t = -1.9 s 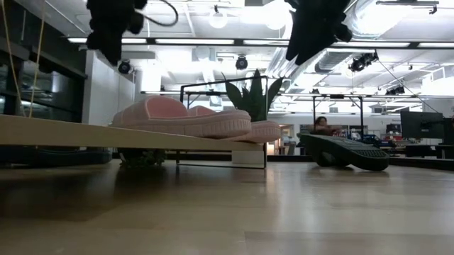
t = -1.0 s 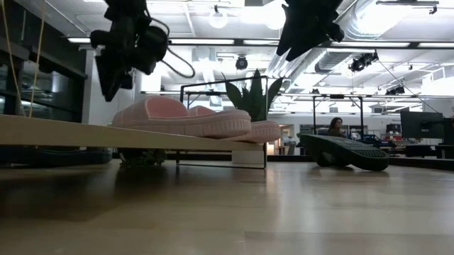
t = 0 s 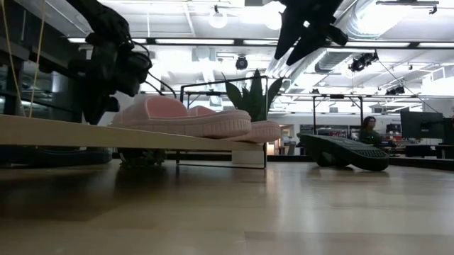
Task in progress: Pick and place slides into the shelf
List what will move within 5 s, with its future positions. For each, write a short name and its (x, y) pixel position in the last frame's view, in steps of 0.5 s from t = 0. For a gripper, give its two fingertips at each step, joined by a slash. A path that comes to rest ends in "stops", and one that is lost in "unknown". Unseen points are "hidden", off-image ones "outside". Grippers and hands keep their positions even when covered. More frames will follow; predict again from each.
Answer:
robot's left gripper: (94, 127)/(90, 122) (97, 130)/(92, 127) (102, 131)/(97, 128) (94, 130)/(90, 128) (91, 118)/(87, 115) (102, 95)/(99, 96) (99, 87)/(101, 90) (82, 83)/(82, 86) (94, 86)/(91, 91) (95, 89)/(91, 95) (87, 109)/(78, 114)
robot's right gripper: (277, 60)/(287, 64) (264, 73)/(275, 78) (260, 70)/(271, 76) stops

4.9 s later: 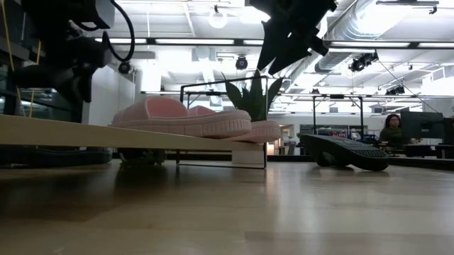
robot's left gripper: (90, 103)/(82, 108) (81, 120)/(71, 125) (88, 121)/(79, 127) (87, 122)/(78, 128) (87, 125)/(79, 131) (83, 133)/(73, 140) (84, 134)/(74, 140) (83, 133)/(75, 140) (83, 137)/(76, 143) (83, 136)/(76, 142) (81, 138)/(80, 139)

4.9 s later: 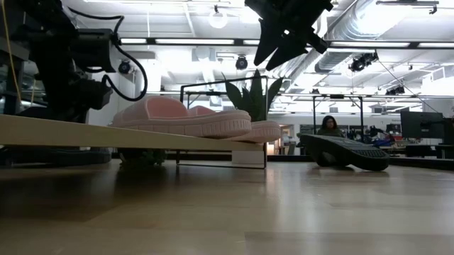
black slide sandal: (57, 145) (60, 134) (65, 121) (77, 101) (90, 79) (103, 48) (107, 27) (136, 8) (147, 4) (156, 1) hidden
robot's left gripper: (82, 138)/(78, 140) (82, 136)/(82, 136) (89, 120)/(89, 120) (99, 99)/(99, 99) (103, 79)/(102, 79) (115, 50)/(115, 50) (130, 23)/(130, 23) outside outside outside outside
robot's right gripper: (256, 65)/(267, 69) (256, 65)/(267, 69) (256, 65)/(267, 69) (256, 65)/(266, 69) (256, 66)/(266, 71) (255, 67)/(265, 73) (255, 67)/(265, 73) (241, 44)/(251, 56) outside/(273, 3) outside outside

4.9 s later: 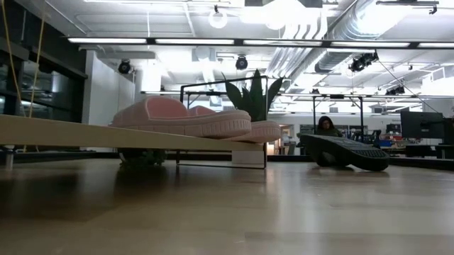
black slide sandal: hidden hidden hidden hidden hidden hidden hidden hidden hidden (138, 2) (99, 8)

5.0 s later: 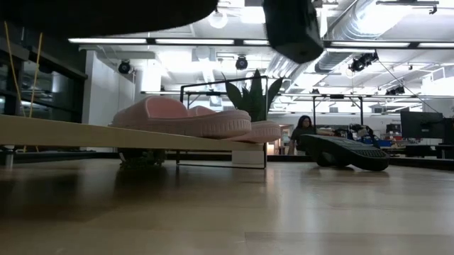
black slide sandal: (99, 8) (88, 18) (76, 28) (69, 41) (67, 58) (67, 72) (66, 73) (64, 74) (62, 77) (64, 84) (64, 84)
robot's right gripper: outside (147, 6)/(148, 8) outside (129, 39)/(130, 41) (129, 54)/(130, 56) (132, 72)/(133, 74) (129, 72)/(131, 78) (118, 72)/(127, 88) (103, 51)/(124, 94) (124, 56)/(156, 105) outside/(232, 1)

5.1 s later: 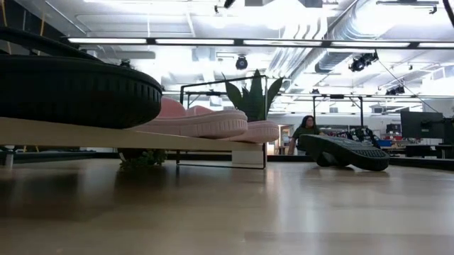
robot's right gripper: outside/(230, 5) outside/(236, 4) (166, 20)/(166, 20) (118, 35)/(118, 35) (115, 75)/(115, 75) (128, 94)/(128, 94) (143, 108)/(143, 108) (151, 110)/(151, 110) (134, 82)/(134, 82) (227, 9)/(241, 16) (293, 17)/(309, 22)

